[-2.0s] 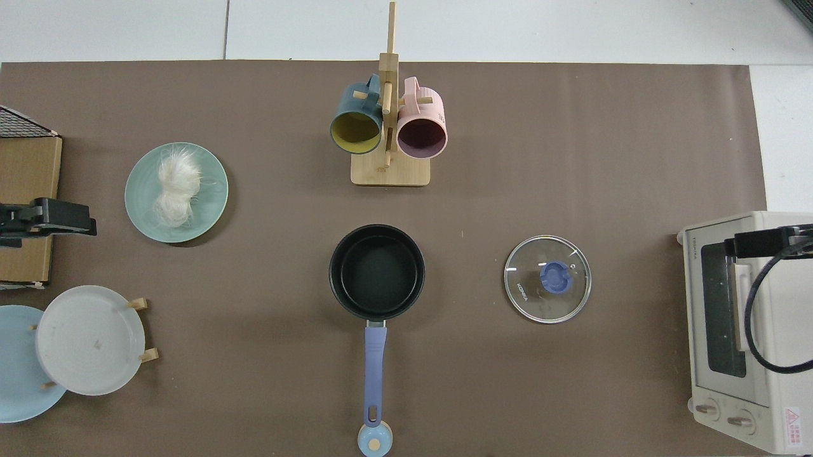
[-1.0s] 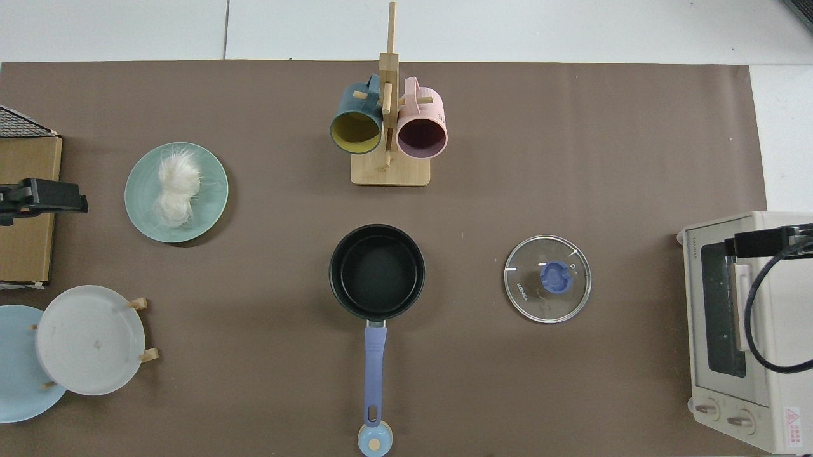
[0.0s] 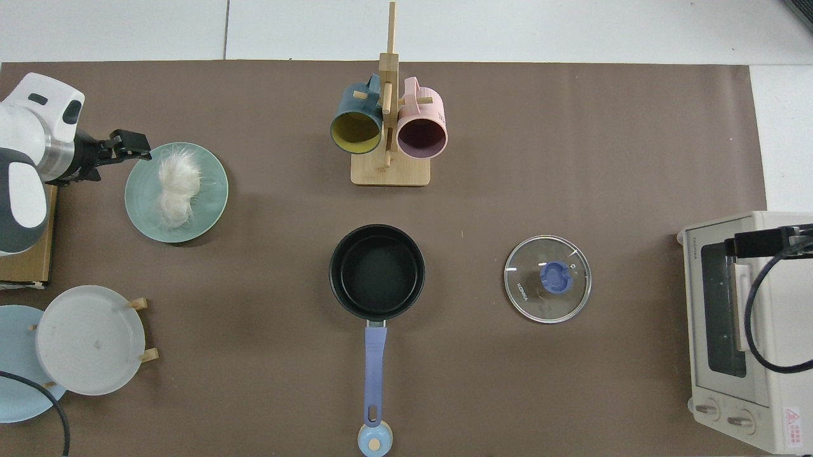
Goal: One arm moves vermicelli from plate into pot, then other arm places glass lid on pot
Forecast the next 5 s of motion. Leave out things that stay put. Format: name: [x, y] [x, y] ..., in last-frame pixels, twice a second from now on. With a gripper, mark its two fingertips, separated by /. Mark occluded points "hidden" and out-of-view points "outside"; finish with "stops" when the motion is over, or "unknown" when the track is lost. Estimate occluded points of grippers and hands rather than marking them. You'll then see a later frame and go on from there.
white vermicelli bundle: [177, 189] [177, 189] [177, 189] [181, 186] [185, 168] [283, 202] [367, 270] [385, 292] [384, 282] stops
robot's left gripper: [147, 155]/[99, 175] [199, 162]/[157, 179] [207, 173]/[169, 184] [201, 177]/[178, 183] [206, 161]/[185, 165] [309, 182]/[287, 186] [385, 253]/[364, 254] [398, 274]/[378, 275] [406, 268]/[361, 271] [353, 216]/[303, 227] [255, 208]/[195, 217]
robot's right gripper: [801, 246]/[733, 249] [801, 247]/[733, 249] [773, 251]/[707, 255] [673, 224]/[615, 226] [595, 222]/[544, 222] [573, 250]/[528, 251] [572, 267]/[528, 268] [573, 268]/[535, 270] [557, 263]/[549, 264] [560, 263]/[544, 264] [574, 270]/[534, 272]

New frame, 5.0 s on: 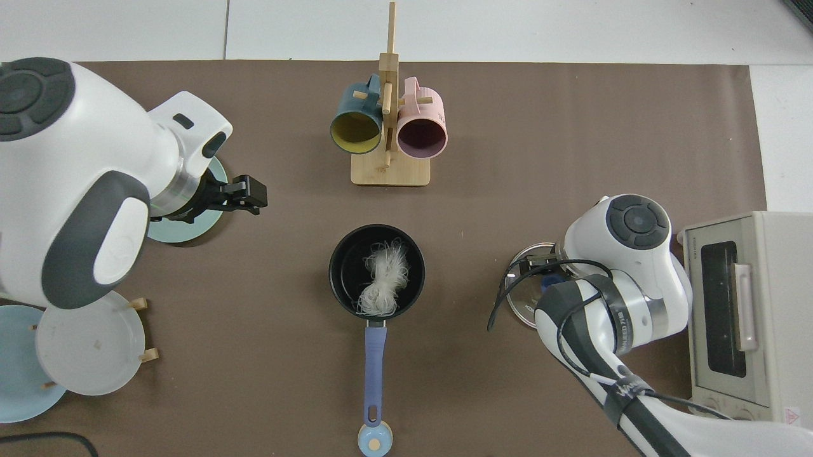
glass lid with blue knob: [547, 287] [550, 287] [550, 289] [557, 264] [497, 268] [414, 296] [388, 294] [378, 285] [372, 273] [377, 277] [377, 278]
robot's left gripper: [255, 208]/[195, 217] [166, 232]/[101, 237] [157, 226]/[91, 233] [153, 219]/[88, 227] [141, 219]/[76, 226] [151, 220]/[86, 226] stops
robot's right gripper: [574, 270]/[534, 272] [569, 279]/[536, 282] [562, 281]/[543, 283] [569, 253]/[548, 254] [515, 256]/[493, 253] [435, 284]/[413, 278] [400, 285]/[380, 278] [395, 275]/[377, 267] [388, 260]/[372, 254] [393, 262]/[384, 258] [396, 258]/[383, 253]

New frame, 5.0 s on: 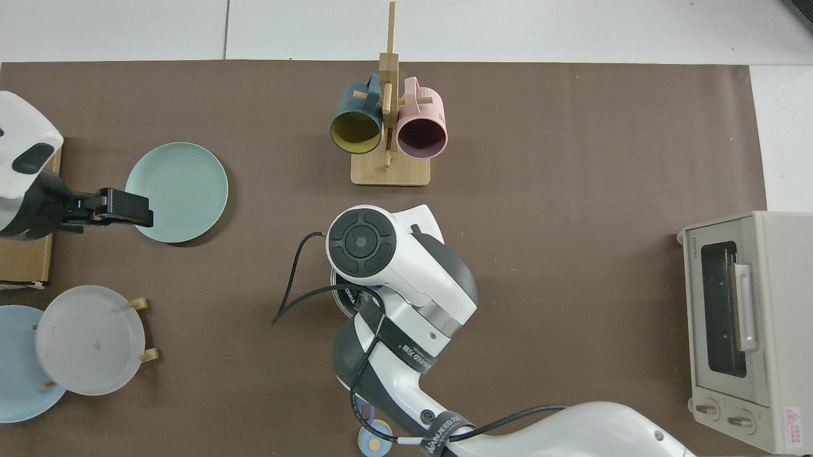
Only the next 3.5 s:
robot's right gripper: [396, 260]/[383, 254] [396, 254]/[382, 249] [400, 256]/[386, 251] [414, 245]/[399, 240] [459, 222]/[409, 215] [556, 186]/[492, 189] [686, 184]/[614, 187] [798, 204]/[728, 198]

